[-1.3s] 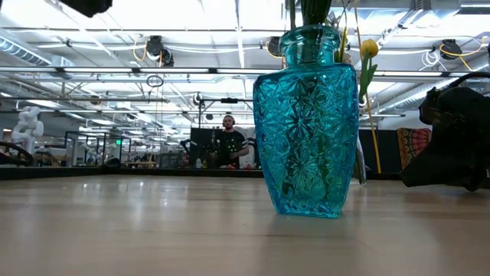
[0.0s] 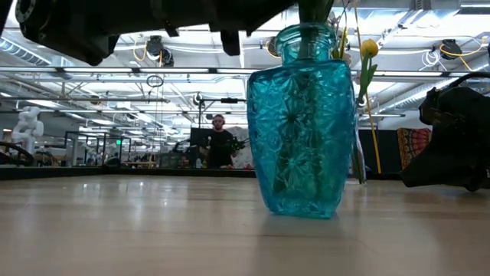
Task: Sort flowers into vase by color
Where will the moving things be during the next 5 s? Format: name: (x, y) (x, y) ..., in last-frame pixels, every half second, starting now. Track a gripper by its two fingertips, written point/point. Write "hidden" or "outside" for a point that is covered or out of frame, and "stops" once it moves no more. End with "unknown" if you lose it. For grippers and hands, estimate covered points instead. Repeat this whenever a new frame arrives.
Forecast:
blue patterned glass vase: (302, 128) (311, 141) (320, 154) (328, 166) stops
bunch of red flowers with green stems: (313, 19) (340, 64) (368, 109) (395, 153) (394, 152) (394, 151) (398, 156) (403, 161) stops
robot's left gripper: outside outside outside (262, 34)/(275, 27) (304, 89)/(317, 83) (314, 87)/(327, 78) (315, 87)/(328, 78) (319, 80)/(333, 70) (351, 75)/(368, 65) (351, 73)/(368, 62) (340, 79)/(382, 55)
robot's right gripper: (401, 177)/(403, 184) (401, 177)/(403, 184) (401, 177)/(403, 184) (410, 185)/(411, 192) (395, 161)/(396, 171) (367, 141)/(368, 148) (413, 133)/(414, 137) (466, 156)/(468, 159) (465, 156)/(467, 159) (456, 154)/(458, 156) (449, 152)/(451, 154)

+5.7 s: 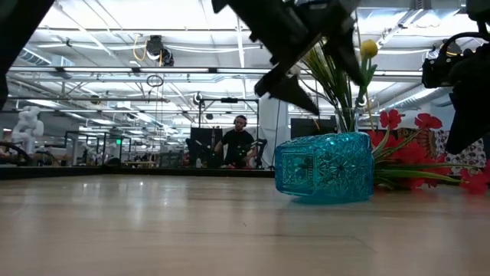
blue patterned glass vase: (328, 166) (328, 166) (304, 166) (282, 165) (270, 165) (239, 164) (214, 163) (214, 159) (215, 158) (215, 162) (204, 163)
bunch of red flowers with green stems: (403, 161) (403, 161) (397, 161) (390, 162) (385, 162) (378, 162) (371, 162) (375, 148) (379, 138) (375, 157) (371, 169)
robot's left gripper: (321, 110)/(365, 82) (335, 134)/(384, 116) (314, 169)/(362, 165) (309, 181)/(335, 182) (316, 181)/(321, 181) (297, 183)/(300, 184) (296, 180)/(299, 181) (304, 155)/(308, 155) (307, 154)/(310, 154) (299, 154)/(310, 156) (255, 151)/(264, 158)
robot's right gripper: (448, 152)/(450, 154) (444, 153)/(446, 154) (444, 153)/(446, 154) (443, 153)/(445, 154) (443, 153)/(445, 154) (443, 152)/(445, 154) (438, 150)/(441, 152) stops

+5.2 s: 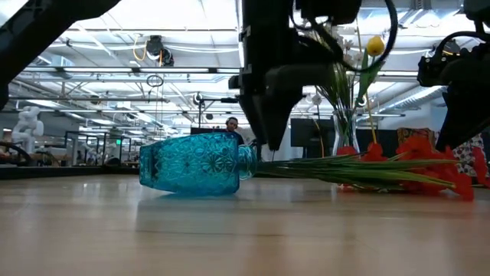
blue patterned glass vase: (197, 163) (197, 163) (197, 163) (197, 163) (197, 163) (197, 163) (197, 163) (197, 163) (188, 163) (181, 163) (180, 163)
robot's left gripper: (262, 142)/(273, 148) (222, 115)/(232, 121) (181, 109)/(194, 110) (238, 108)/(256, 97) (247, 110)/(264, 101) (244, 110)/(264, 102) (240, 114)/(268, 102) (226, 153)/(253, 145) (218, 168)/(244, 165) (216, 171)/(237, 170) (220, 169)/(233, 168)
robot's right gripper: (438, 150)/(440, 152) (439, 153)/(441, 154) (448, 157)/(449, 158) stops

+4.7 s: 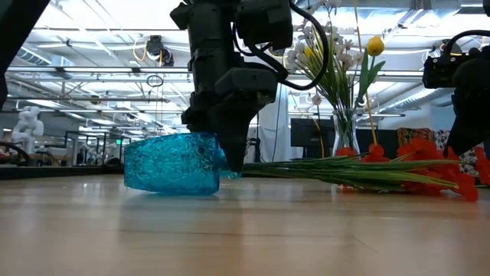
blue patterned glass vase: (180, 163) (180, 163) (204, 156) (253, 149) (299, 161) (309, 165) stops
bunch of red flowers with green stems: (371, 169) (371, 169) (372, 164) (381, 160) (389, 165) stops
robot's left gripper: (219, 171)/(235, 170) (220, 169)/(234, 168) (231, 146)/(245, 145) (236, 104)/(249, 102) (233, 94)/(246, 93) (239, 99)/(254, 100) (252, 96)/(269, 94) (257, 94)/(284, 91) (277, 99)/(298, 94) (310, 121)/(324, 120) (302, 137)/(314, 137)
robot's right gripper: (445, 156)/(447, 158) (446, 156)/(447, 158) (446, 157)/(447, 158) (445, 156)/(447, 158) (446, 156)/(447, 158) (441, 154)/(443, 156) (438, 153)/(440, 155) (436, 151)/(438, 154) (430, 149)/(432, 150) stops

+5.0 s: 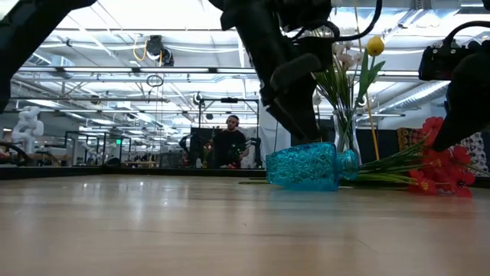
blue patterned glass vase: (311, 166) (312, 165) (311, 164) (311, 165) (311, 165) (313, 165) (315, 165) (300, 163) (256, 159) (246, 133) (243, 124)
robot's left gripper: (302, 137)/(314, 137) (301, 151)/(314, 153) (303, 144)/(316, 147) (293, 146)/(306, 151) (290, 155)/(305, 157) (290, 172)/(302, 177) (291, 174)/(301, 179) (290, 168)/(299, 172) (235, 161)/(236, 166) (222, 132)/(222, 139) (226, 137)/(236, 138)

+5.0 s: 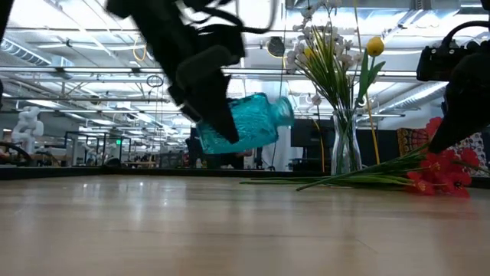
blue patterned glass vase: (243, 124) (224, 99) (257, 116) (272, 127) (271, 133) (267, 139) (252, 141) (248, 140) stops
robot's left gripper: (226, 137)/(236, 138) (224, 119)/(231, 102) (261, 141)/(271, 126) (269, 152)/(279, 139) (268, 158)/(278, 147) (265, 164)/(277, 154) (262, 183)/(272, 174) (253, 183)/(253, 170) (221, 181)/(216, 162) (221, 181)/(218, 155) (173, 178)/(165, 159)
robot's right gripper: (430, 150)/(430, 152) (420, 144)/(421, 147) (372, 95)/(371, 103) (317, 95)/(316, 102) (291, 99)/(293, 105) (288, 99)/(288, 106) (289, 102)/(289, 109) (293, 114)/(293, 120) (324, 92)/(323, 99) (395, 127)/(394, 129) (422, 133)/(423, 136)

